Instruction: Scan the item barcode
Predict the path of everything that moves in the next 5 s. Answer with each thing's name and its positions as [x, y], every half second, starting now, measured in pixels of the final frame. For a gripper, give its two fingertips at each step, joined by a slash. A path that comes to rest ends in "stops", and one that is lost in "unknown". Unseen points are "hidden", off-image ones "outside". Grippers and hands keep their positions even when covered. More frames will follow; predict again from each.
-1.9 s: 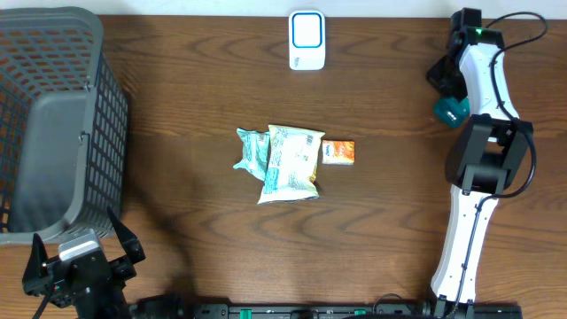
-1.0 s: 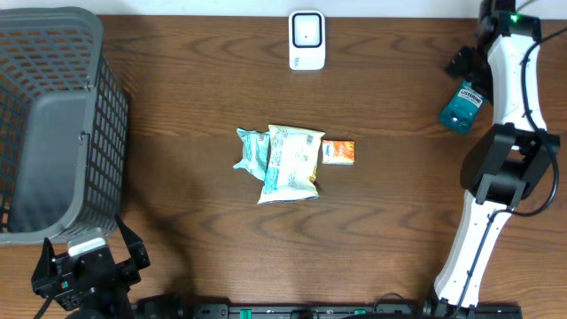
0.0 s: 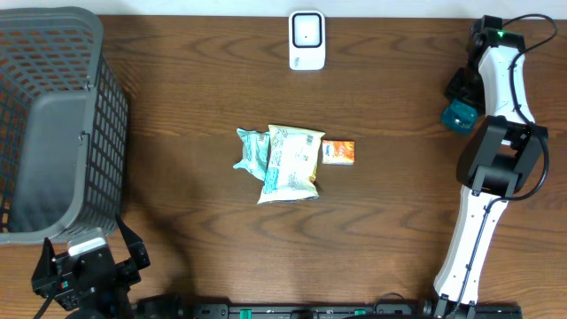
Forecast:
teal mouthwash bottle: [464, 104] [465, 105] [466, 106] [469, 108] [477, 115] [470, 115] [453, 114] [454, 114] [437, 111] [388, 109] [369, 104]
robot's right gripper: [460, 103]/[480, 112] [443, 105]/[470, 116] [462, 97]/[470, 100] [461, 104]/[473, 107] [475, 114]/[488, 117] [444, 115]/[480, 125] [435, 119]/[466, 134] [443, 121]/[459, 129] [415, 113]/[430, 124] [381, 117]/[385, 128] [361, 110]/[361, 118]

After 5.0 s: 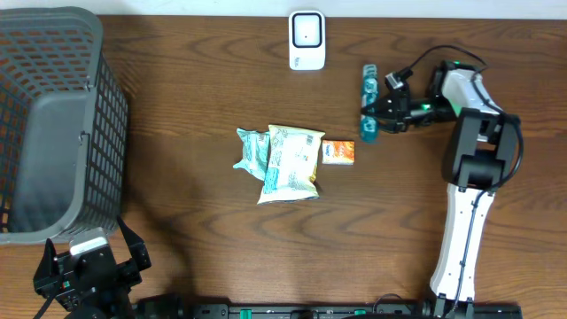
teal mouthwash bottle: [369, 104] [320, 94] [291, 90] [292, 87] [299, 66] [306, 46] [308, 38] [345, 53] [441, 91] [537, 129] hidden
robot's left gripper: [51, 240]/[117, 218] [52, 240]/[117, 218] [52, 240]/[117, 218] [53, 242]/[118, 220] [53, 242]/[118, 220] [53, 242]/[118, 220] [53, 242]/[118, 220] [53, 242]/[118, 220] [53, 242]/[118, 220] [53, 242]/[118, 220] [43, 220]/[113, 198]
robot's right gripper: [361, 110]/[361, 118] [307, 107]/[307, 111] [286, 132]/[277, 110] [290, 131]/[281, 109] [313, 83]/[327, 64] [313, 49]/[335, 38] [301, 43]/[323, 37] [301, 43]/[323, 40] [398, 73]/[420, 80] [543, 130]/[565, 144] [562, 156]/outside

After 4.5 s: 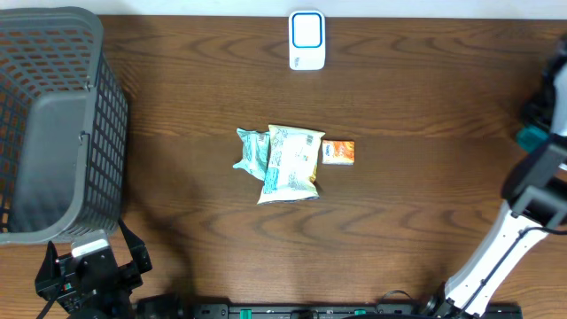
teal mouthwash bottle: [537, 129] hidden hidden hidden [565, 215] stops
small orange packet: [338, 152] [338, 152] [338, 152] [338, 152] [338, 152] [338, 153] [338, 153] [328, 151] [336, 149] [344, 227] [344, 196]
robot's left gripper: [53, 242]/[118, 220] [43, 220]/[113, 198] [97, 181]/[144, 165] [151, 175]/[198, 180] [165, 176]/[211, 191] [176, 176]/[220, 194] stops
robot's right gripper: [543, 130]/[565, 144] [562, 156]/outside [524, 85]/[554, 121] [421, 88]/[464, 107] [346, 148]/[374, 154] [340, 156]/[362, 162] [346, 156]/[350, 158] [339, 151]/[339, 151] [351, 145]/[351, 145] [359, 222]/[359, 222] [361, 169]/[361, 169]

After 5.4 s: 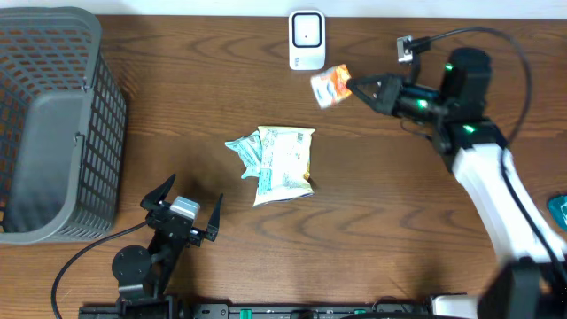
small orange packet: [331, 86] [279, 81] [259, 112] [259, 112] [259, 112] [259, 112] [257, 112] [256, 116] [314, 82] [342, 130] [332, 123]
robot's right gripper: [347, 82]/[347, 82] [323, 57]/[323, 57] [285, 63]/[297, 75] [254, 96]/[271, 93] [263, 118]/[277, 116] [257, 100]/[277, 101] [258, 102]/[273, 103] [265, 110]/[265, 110] [325, 78]/[325, 78] [349, 131]/[349, 131] [343, 120]/[343, 120]

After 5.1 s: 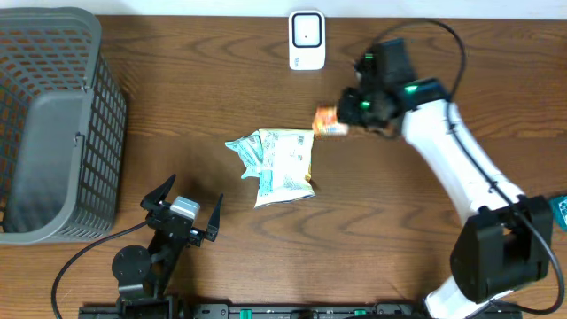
small orange packet: [330, 121] [329, 22] [312, 15] hidden hidden hidden [539, 163] hidden [539, 163] stops
large white snack bag: [285, 167] [285, 167] [285, 167] [285, 167] [285, 167] [285, 167] [285, 167] [285, 167] [285, 167] [285, 167] [299, 164]
robot's right gripper: [341, 105]/[341, 105] [348, 25]/[348, 25] [325, 15]/[325, 15] [318, 20]/[318, 20] [403, 39]/[403, 39] [554, 133]/[554, 133] [509, 86]/[538, 119] [329, 106]/[352, 121] [243, 161]/[284, 154] [268, 164]/[291, 163] [319, 180]/[319, 180]

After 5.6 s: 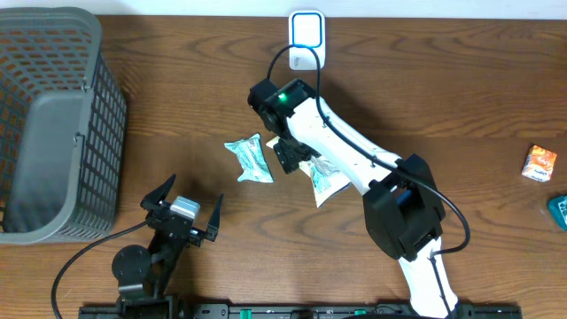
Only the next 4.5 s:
large white snack bag: [317, 160] [318, 164] [319, 170] [320, 173] [320, 173] [320, 173] [320, 173] [321, 169] [325, 158] [325, 158]
robot's right gripper: [299, 162]/[337, 143] [305, 142]/[305, 142] [320, 169]/[320, 169] [294, 157]/[296, 157] [310, 208]/[310, 208] [359, 197]/[359, 197] [315, 201]/[315, 201] [328, 219]/[328, 219] [364, 179]/[364, 179] [353, 135]/[390, 149]

